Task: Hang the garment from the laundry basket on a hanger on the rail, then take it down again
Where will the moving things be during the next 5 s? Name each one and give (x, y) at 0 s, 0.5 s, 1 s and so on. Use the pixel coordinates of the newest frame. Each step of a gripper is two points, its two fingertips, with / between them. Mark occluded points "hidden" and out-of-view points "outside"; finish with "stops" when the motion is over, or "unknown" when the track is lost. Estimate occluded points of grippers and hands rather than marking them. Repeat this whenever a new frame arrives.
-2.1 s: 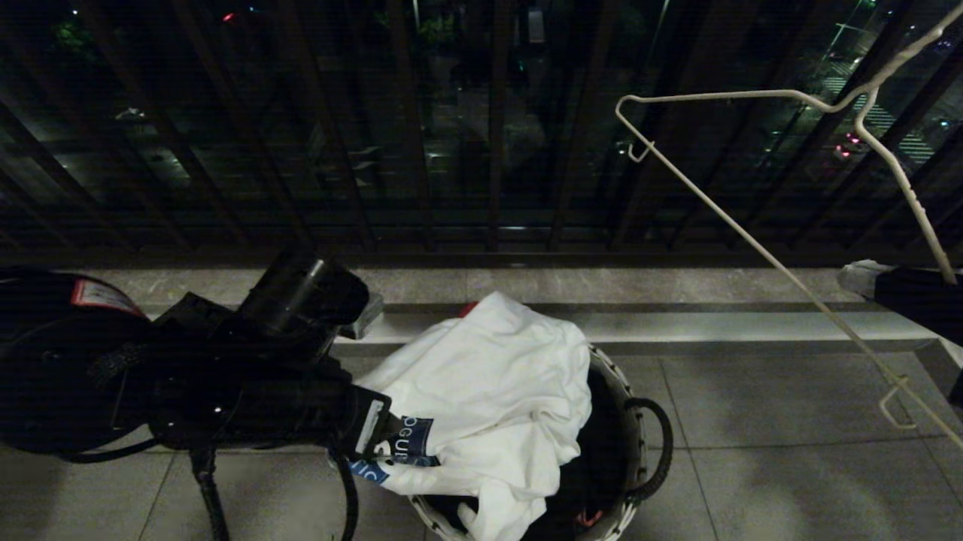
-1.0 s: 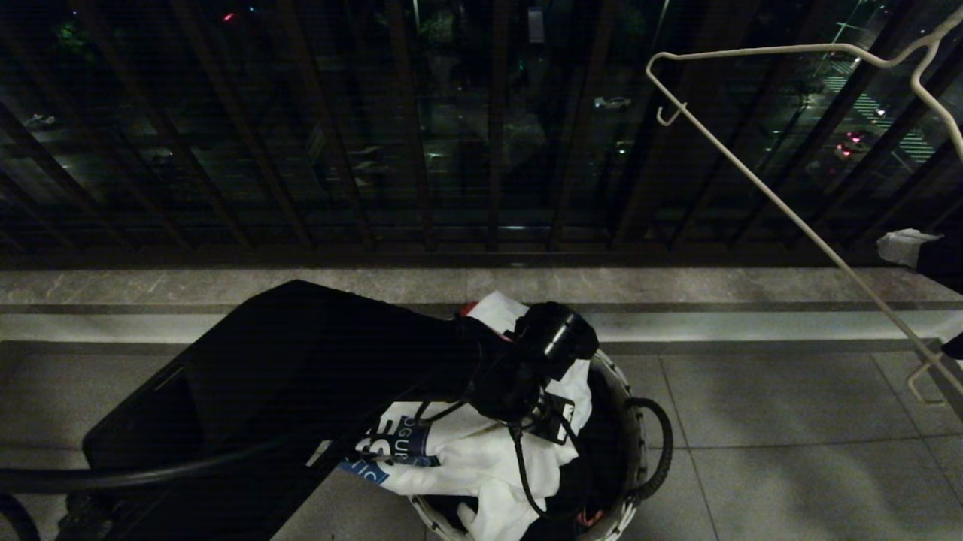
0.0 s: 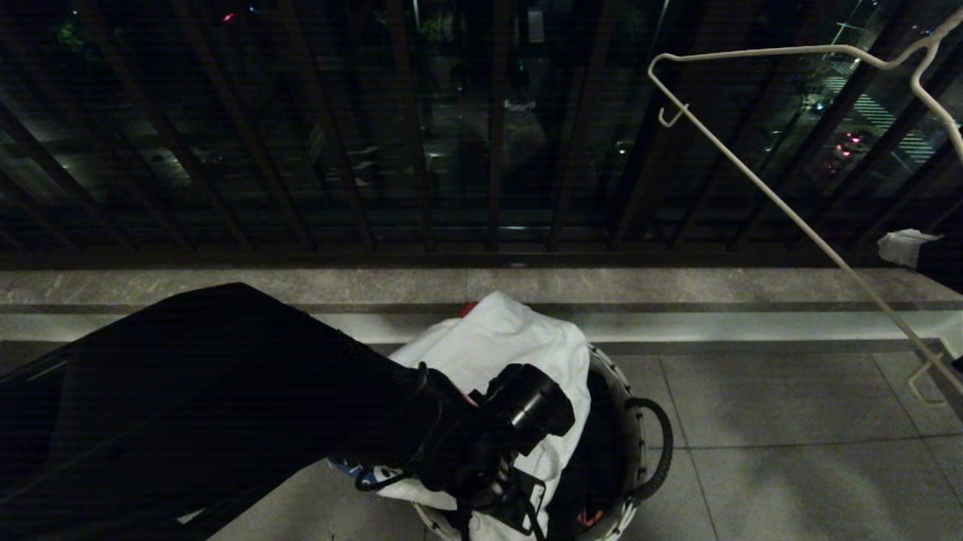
cream wire hanger: (882, 183) (880, 186) (880, 186) (880, 188) (880, 186) (874, 196) (867, 200) (860, 202) (862, 199) (868, 193) (872, 189)
robot's left gripper: (509, 498)/(511, 499) (543, 443)/(545, 444) (533, 404)/(570, 422) (524, 375)/(573, 403) (492, 354)/(550, 380) (457, 336)/(524, 354) (458, 340)/(527, 362) (467, 354)/(530, 390) (483, 348)/(539, 390) (491, 332)/(540, 375) (488, 304)/(542, 341)
robot's right gripper: (886, 243)/(890, 241) (884, 244)/(888, 243) (882, 244)/(886, 243) (881, 245)/(886, 244) (883, 245)/(887, 243) (876, 251)/(880, 249) (856, 263)/(860, 261) (856, 261)/(860, 259) (860, 256)/(864, 254) (870, 252)/(874, 250) (879, 249)/(883, 247)

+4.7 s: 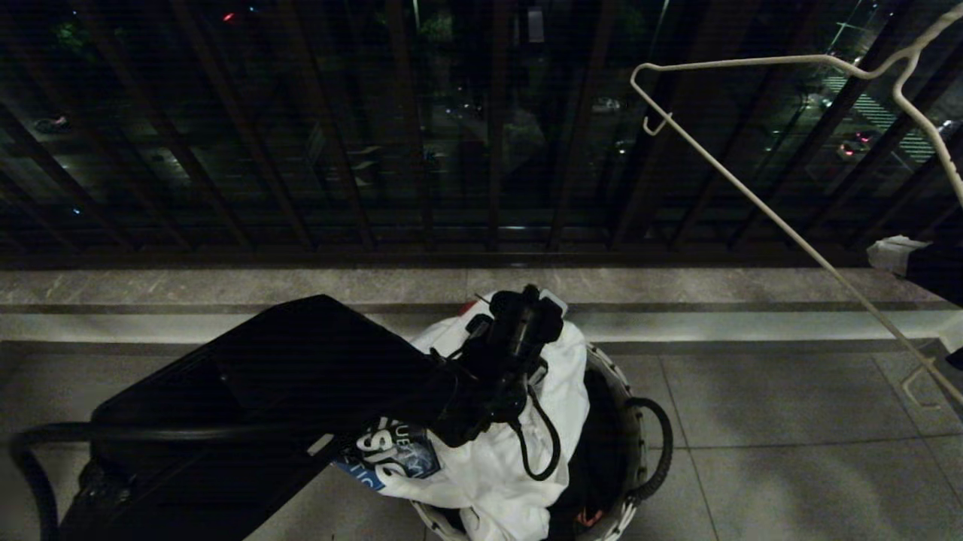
white T-shirt with blue print: (479, 412) (479, 412) (479, 412) (479, 412) (479, 412) (478, 412) (469, 408) (458, 399) (450, 394) stops
cream wire hanger: (870, 191) (872, 188) (870, 191) (869, 193) (867, 195) (865, 195) (863, 197) (846, 201) (830, 213) (817, 236) (819, 235)
robot's left gripper: (494, 315)/(544, 354) (482, 297)/(538, 334) (481, 299)/(536, 336) (490, 315)/(544, 354) (494, 318)/(547, 356) (505, 319)/(532, 336) (487, 298)/(489, 299) (444, 250)/(447, 251) (444, 235)/(447, 235) (423, 232)/(426, 232) (415, 226)/(418, 226)
robot's right gripper: (875, 250)/(879, 248) (879, 249)/(884, 247) (877, 251)/(881, 249) (875, 251)/(879, 249) (870, 253)/(875, 251) (869, 253)/(873, 251) (866, 253)/(870, 251) (855, 240)/(858, 238) (819, 268)/(822, 266) (823, 291)/(826, 290) (824, 289)/(827, 287)

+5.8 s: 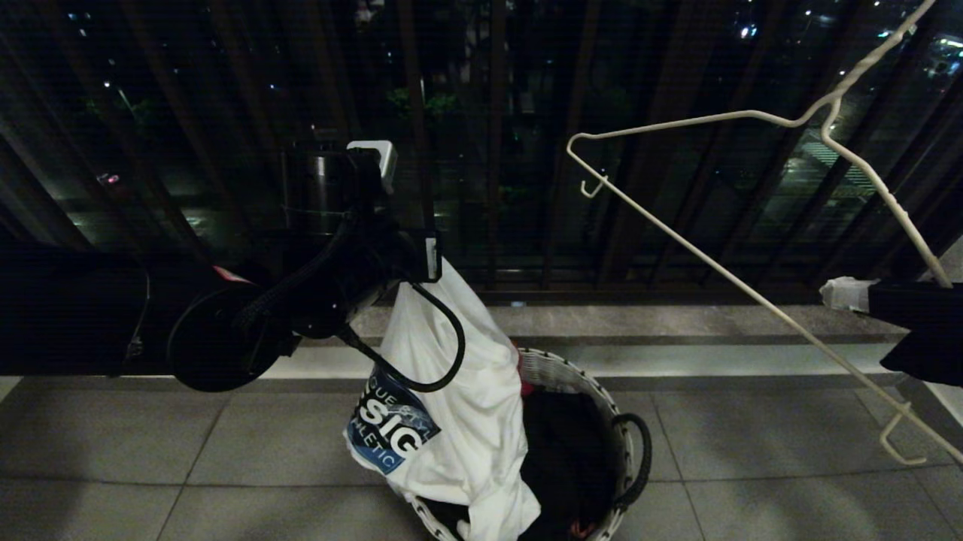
white T-shirt with blue print: (445, 403) (444, 409) (444, 417) (442, 421) (442, 426) (443, 430) (446, 430) (448, 433) (452, 435) (457, 428) (456, 413)
cream wire hanger: (822, 234) (823, 234) (818, 245) (773, 319) (713, 348) (662, 372) (644, 376) (629, 370) (621, 360) (619, 348) (639, 332)
robot's left gripper: (421, 233)/(424, 233) (422, 235)/(425, 236) (422, 238)/(425, 238) (421, 228)/(423, 228) (427, 236)/(430, 236) (443, 256)/(446, 257) (441, 246)/(444, 247) (445, 251)/(448, 252) (451, 270)/(454, 270) (465, 275)/(468, 275) (468, 253)/(472, 254)
robot's right gripper: (825, 290)/(827, 288) (830, 290)/(832, 289) (830, 292)/(832, 291) (824, 393)/(826, 389) (801, 491)/(801, 485) (728, 449)/(729, 445) (714, 444)/(715, 440) (697, 426)/(699, 422) (688, 411)/(690, 408) (680, 404)/(682, 401) (691, 376)/(693, 374)

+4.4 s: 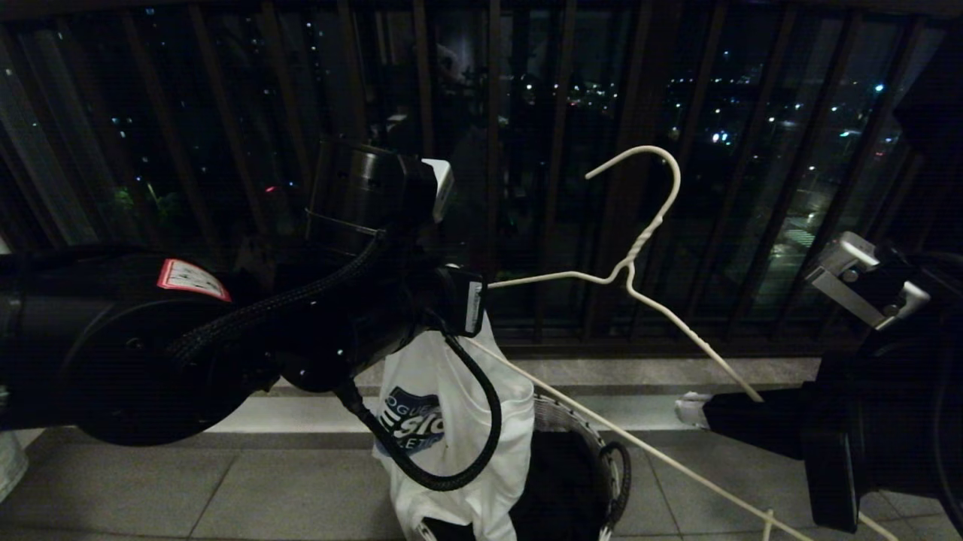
white T-shirt with blue print: (457, 431) (456, 416) (453, 399) (456, 393) (470, 399) (482, 397) (487, 394) (450, 385) (448, 386) (458, 389) (466, 387)
cream wire hanger: (615, 352) (635, 336) (657, 319) (666, 314) (658, 321) (648, 324) (648, 326) (648, 332) (654, 330) (661, 325) (664, 322)
robot's left gripper: (460, 275)/(463, 276) (469, 258)/(472, 258) (429, 203)/(433, 204) (448, 199)/(452, 200) (491, 220)/(494, 221) (527, 213)/(531, 214) (506, 202)/(509, 203) (423, 177)/(426, 179) (429, 190)/(432, 191) (459, 197)/(463, 199) (483, 195)/(486, 197)
robot's right gripper: (680, 404)/(683, 401) (687, 378)/(690, 375) (718, 366)/(721, 363) (718, 373)/(720, 370) (714, 377)/(716, 374) (699, 382)/(702, 379) (698, 389)/(700, 386) (697, 398)/(699, 394) (698, 408)/(699, 404) (702, 407)/(703, 403) (713, 400)/(714, 396)

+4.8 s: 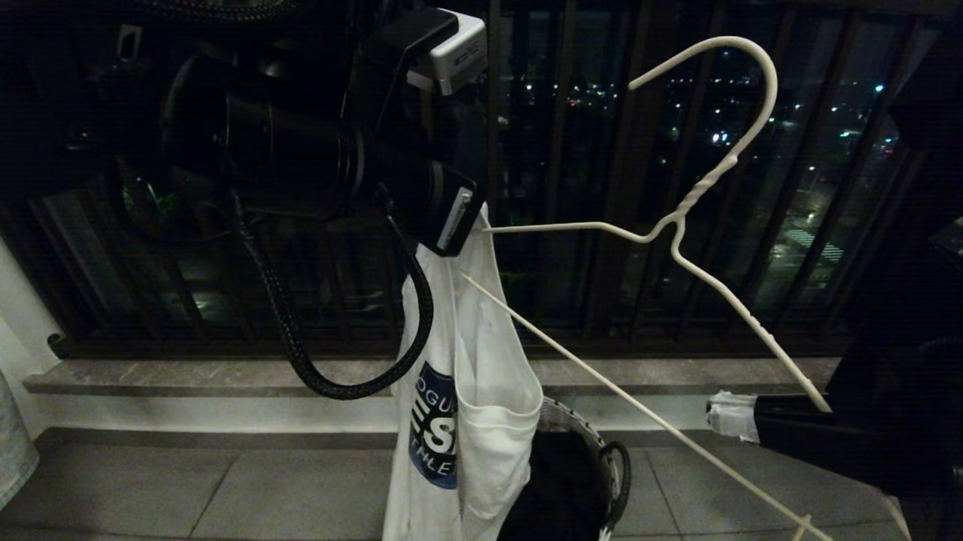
white T-shirt with blue print: (463, 391) (470, 383) (483, 388) (476, 385) (451, 373) (432, 375) (440, 360) (470, 362) (479, 364) (486, 370) (492, 377)
cream wire hanger: (665, 322) (664, 322) (662, 323) (672, 337) (710, 359) (697, 345) (657, 306) (636, 290) (623, 293) (624, 297) (622, 301)
robot's left gripper: (478, 199)/(481, 201) (501, 196)/(504, 198) (562, 204)/(565, 206) (550, 196)/(554, 198) (485, 192)/(488, 194) (472, 203)/(475, 205) (527, 183)/(531, 185) (621, 163)/(627, 165) (611, 195)/(617, 197) (620, 210)/(626, 212) (609, 208)/(614, 211)
robot's right gripper: (710, 408)/(711, 404) (708, 403)/(709, 399) (707, 409)/(708, 405) (723, 434)/(722, 429) (787, 530)/(780, 521) (775, 534)/(767, 523) (696, 420)/(694, 415) (673, 389)/(672, 384) (665, 374)/(664, 370) (667, 370)/(667, 366) (676, 365)/(675, 361)

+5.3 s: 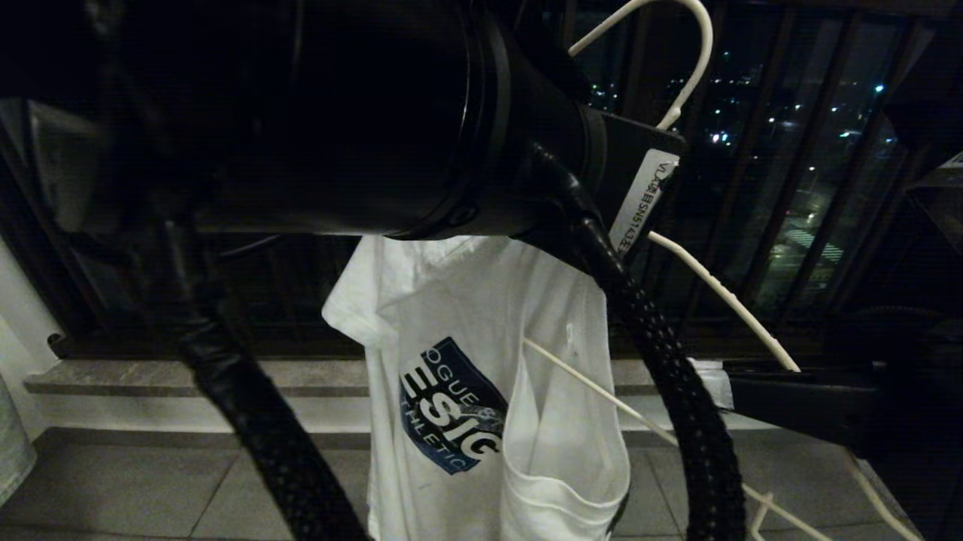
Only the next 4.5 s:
white T-shirt with blue print: (484, 370) (485, 341) (495, 312) (491, 322) (509, 330) (509, 331) (506, 331) (512, 319) (524, 301) (525, 294)
cream wire hanger: (632, 298) (651, 278) (661, 275) (659, 262) (662, 263) (665, 259) (669, 254) (682, 247) (703, 238) (715, 233)
robot's left gripper: (598, 186)/(603, 188) (582, 125)/(587, 126) (578, 54)/(584, 55) (620, 75)/(627, 76) (675, 82)/(683, 83) (672, 91)/(711, 99) (583, 124)/(731, 171) (457, 195)/(569, 252) (456, 225)/(460, 226) (411, 197)/(415, 198)
robot's right gripper: (681, 367)/(680, 363) (694, 365)/(693, 361) (697, 367)/(696, 363) (702, 352)/(701, 347) (699, 354)/(697, 349) (700, 353)/(698, 349) (701, 346)/(700, 342) (714, 327)/(713, 323) (736, 320)/(734, 316) (746, 316)/(743, 312)

